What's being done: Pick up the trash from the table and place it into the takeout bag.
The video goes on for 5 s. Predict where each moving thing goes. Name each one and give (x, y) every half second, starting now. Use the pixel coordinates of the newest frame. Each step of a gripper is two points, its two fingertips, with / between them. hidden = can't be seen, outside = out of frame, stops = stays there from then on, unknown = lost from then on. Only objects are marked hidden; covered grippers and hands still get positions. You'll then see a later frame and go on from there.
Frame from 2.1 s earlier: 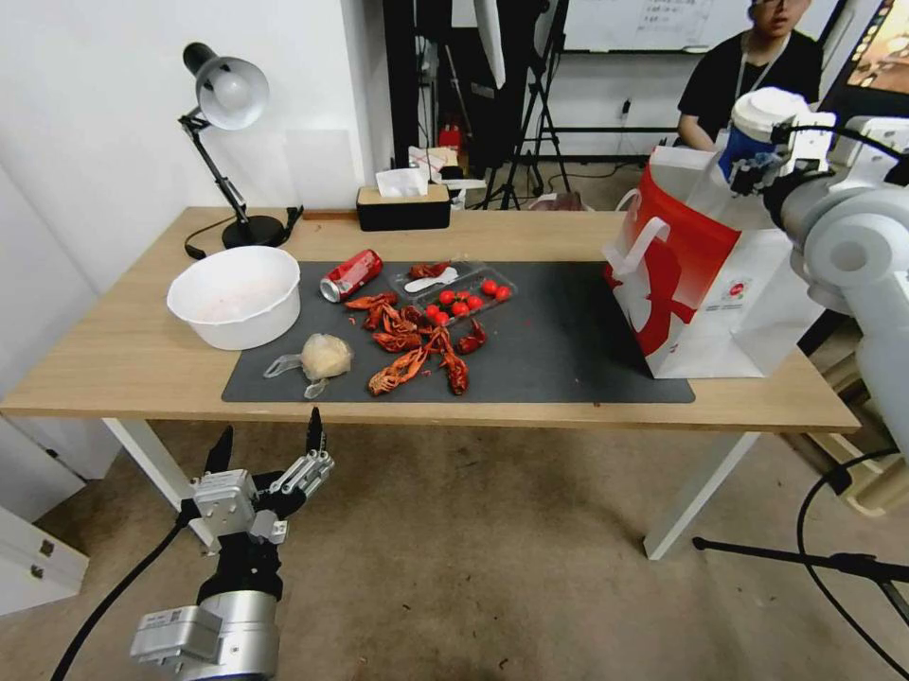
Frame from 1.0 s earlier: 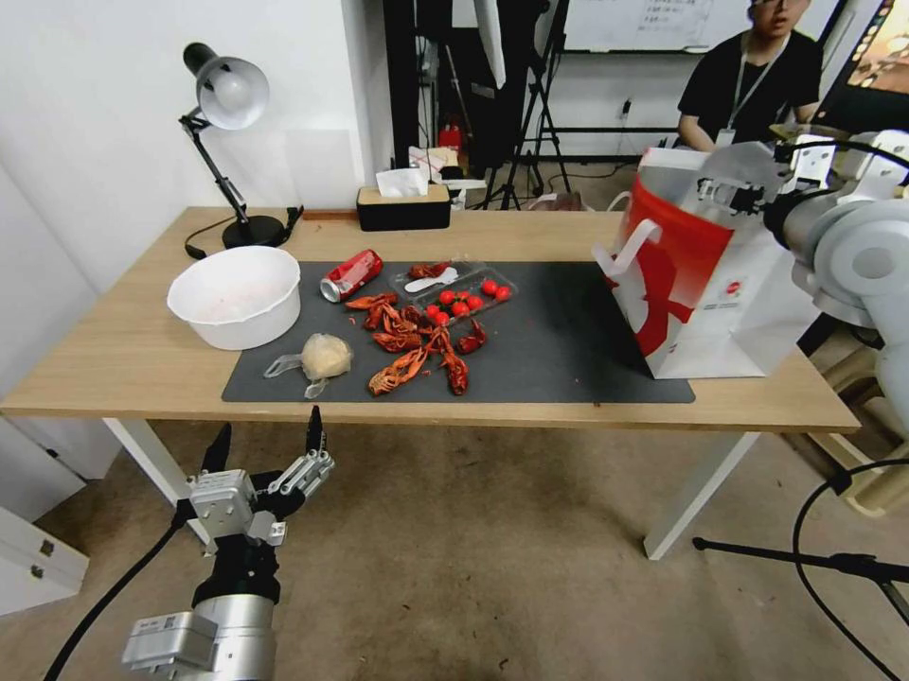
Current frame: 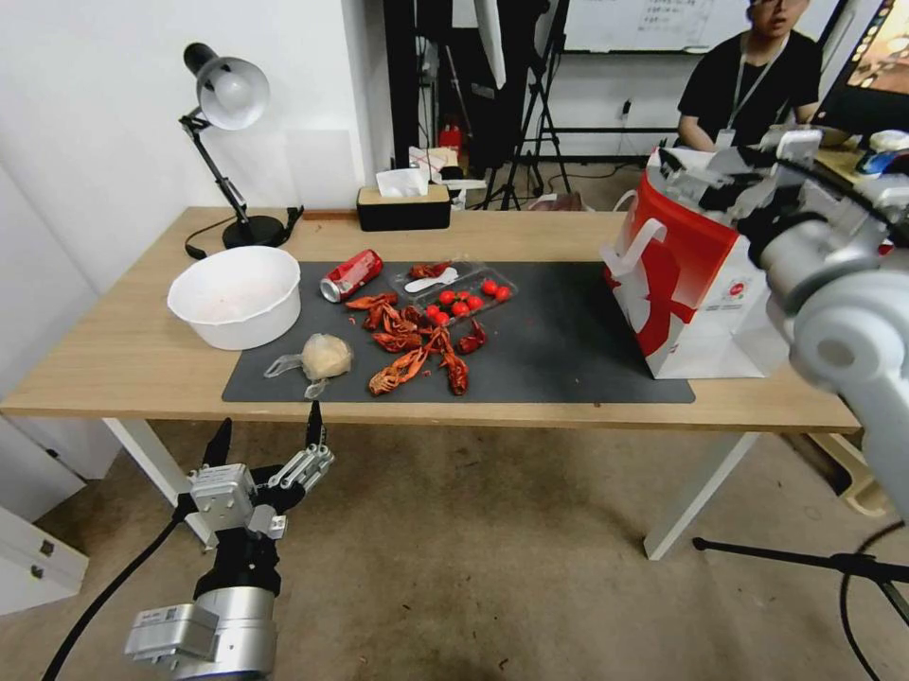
robot's left gripper: (233, 421)/(317, 405) (233, 421)/(317, 405) (234, 420)/(316, 403) (233, 421)/(315, 404) (238, 418)/(319, 403) (243, 415)/(323, 400) (264, 400)/(337, 391) (283, 374)/(347, 371) (286, 348)/(346, 351) (289, 350)/(347, 357) (291, 354)/(347, 359)
robot's right gripper: (744, 144)/(665, 147) (700, 194)/(624, 206) (698, 282)/(625, 288) (694, 350)/(622, 349) (690, 407)/(620, 404) (684, 422)/(616, 419) (683, 429)/(615, 426) (670, 424)/(603, 423) stops

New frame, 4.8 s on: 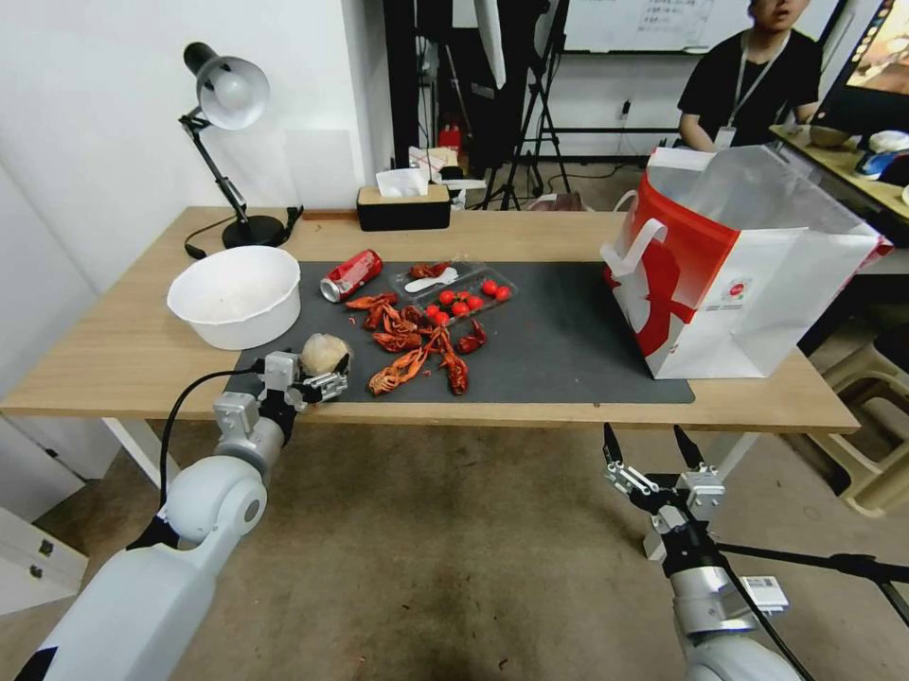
bun in plastic bag: (322, 359) (322, 355) (321, 345) (329, 320) (374, 281) (452, 229) (544, 184) (652, 158) (760, 132) (758, 174) (767, 186)
robot's left gripper: (292, 351)/(348, 356) (296, 354)/(341, 357) (319, 352)/(332, 353) (333, 323)/(335, 323) (372, 267)/(374, 268) (454, 240)/(455, 241) (584, 165)/(585, 166) (657, 154)/(659, 155) (767, 142)/(768, 143) (751, 177)/(757, 187) (751, 154)/(773, 202)
robot's right gripper: (673, 427)/(606, 426) (677, 427)/(609, 425) (677, 432)/(609, 429) (674, 433)/(607, 431) (670, 430)/(601, 430) (674, 437)/(602, 437) (676, 445)/(604, 443) (682, 451)/(608, 450) (689, 457)/(615, 455) stops

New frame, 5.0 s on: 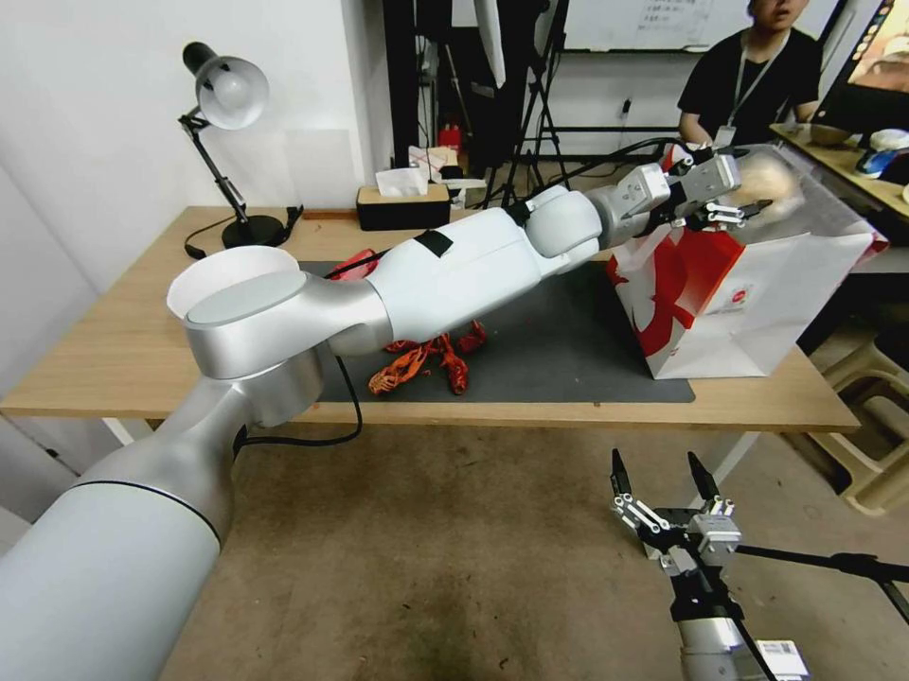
robot's left gripper: (751, 154)/(773, 202) (740, 132)/(775, 201) (640, 86)/(697, 133) (500, 112)/(565, 134) (426, 178)/(490, 191) (395, 225)/(457, 236) (316, 285)/(383, 291) (280, 345)/(350, 347) (285, 383)/(354, 381) (302, 333)/(367, 345) (309, 305)/(372, 321)
robot's right gripper: (688, 455)/(615, 454) (688, 454)/(615, 452) (681, 453)/(609, 451) (677, 448)/(606, 446) (676, 445)/(606, 445) (676, 445)/(606, 444) (667, 450)/(596, 450) (666, 443)/(595, 444) stops

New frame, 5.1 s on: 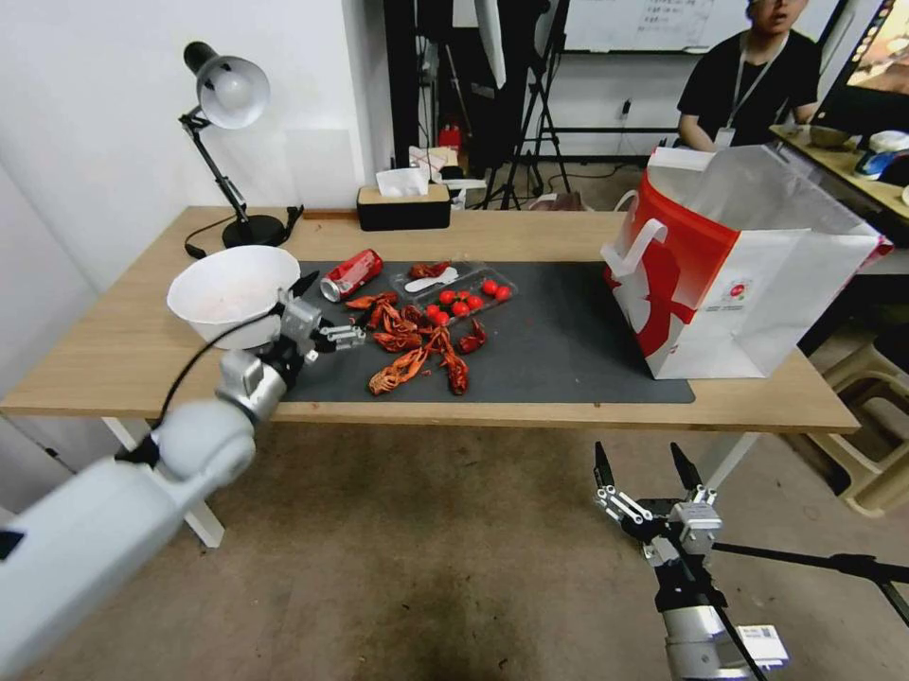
red soda can: (351, 275) (351, 275) (351, 275) (351, 275) (351, 275) (351, 275) (351, 275) (352, 275) (362, 265) (420, 210) (559, 140)
robot's left gripper: (309, 299)/(372, 317) (333, 247)/(381, 285) (360, 227)/(397, 266) (356, 226)/(393, 260) (341, 236)/(378, 266) (340, 248)/(376, 276) (337, 254)/(374, 281) (341, 265)/(373, 287) (345, 271)/(362, 281) (427, 198)/(432, 201) (557, 140)/(563, 144)
robot's right gripper: (673, 444)/(600, 444) (674, 451)/(600, 450) (684, 454)/(609, 452) (687, 455)/(613, 453) (692, 458)/(618, 455) (692, 457)/(617, 454) stops

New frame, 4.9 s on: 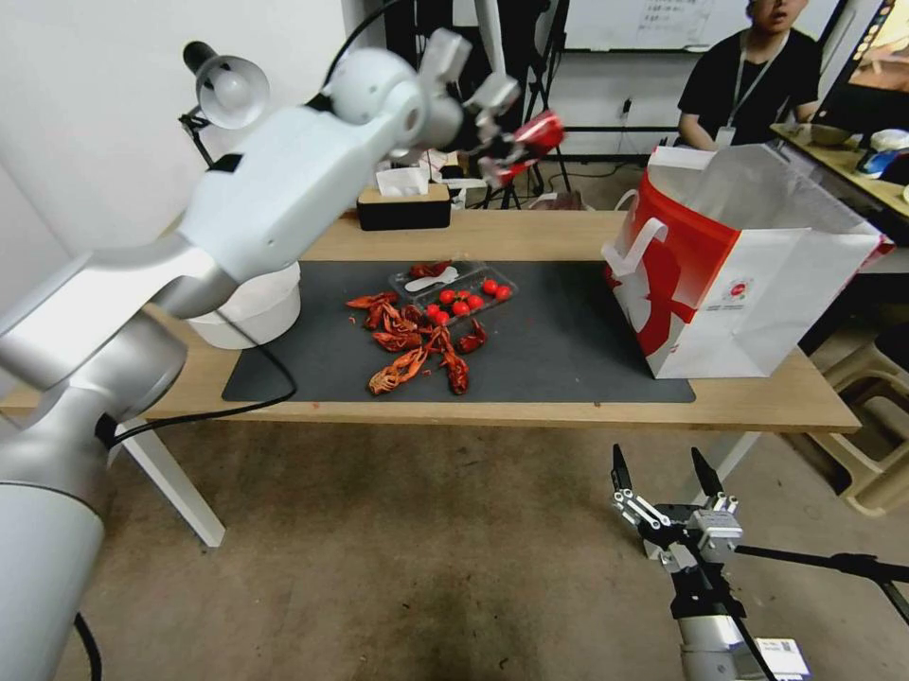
red soda can: (524, 149) (668, 123) (723, 136) (719, 162) hidden hidden hidden hidden hidden hidden hidden
robot's left gripper: (528, 149)/(535, 153) (743, 121)/(752, 125) (713, 152)/(721, 157) (717, 169)/(730, 176) (701, 157)/(747, 185) (695, 140)/(759, 175) (677, 118)/(749, 148) (557, 103)/(629, 123) (474, 171)/(540, 186) (399, 243)/(463, 253) (358, 282)/(421, 288)
robot's right gripper: (691, 450)/(616, 448) (693, 449)/(619, 446) (706, 453)/(631, 449) (709, 454)/(635, 449) (711, 455)/(637, 450) (710, 455)/(635, 449) (705, 452)/(631, 447) (700, 450)/(628, 446) (703, 446)/(631, 442) (698, 444)/(627, 441) (693, 441)/(622, 439)

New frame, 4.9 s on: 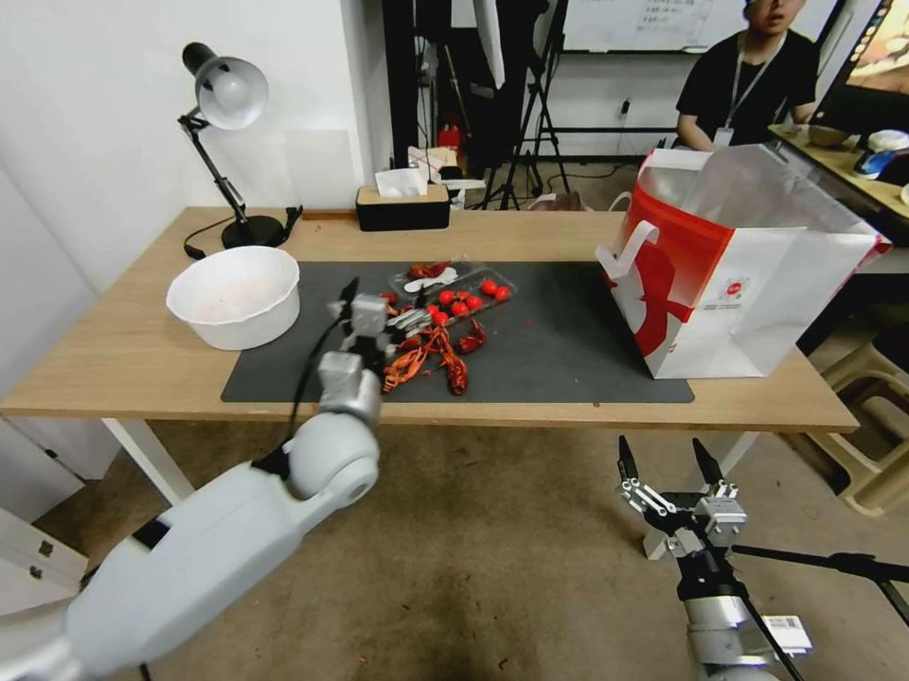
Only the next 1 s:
robot's left gripper: (367, 278)/(430, 284) (312, 316)/(377, 319) (270, 378)/(340, 379)

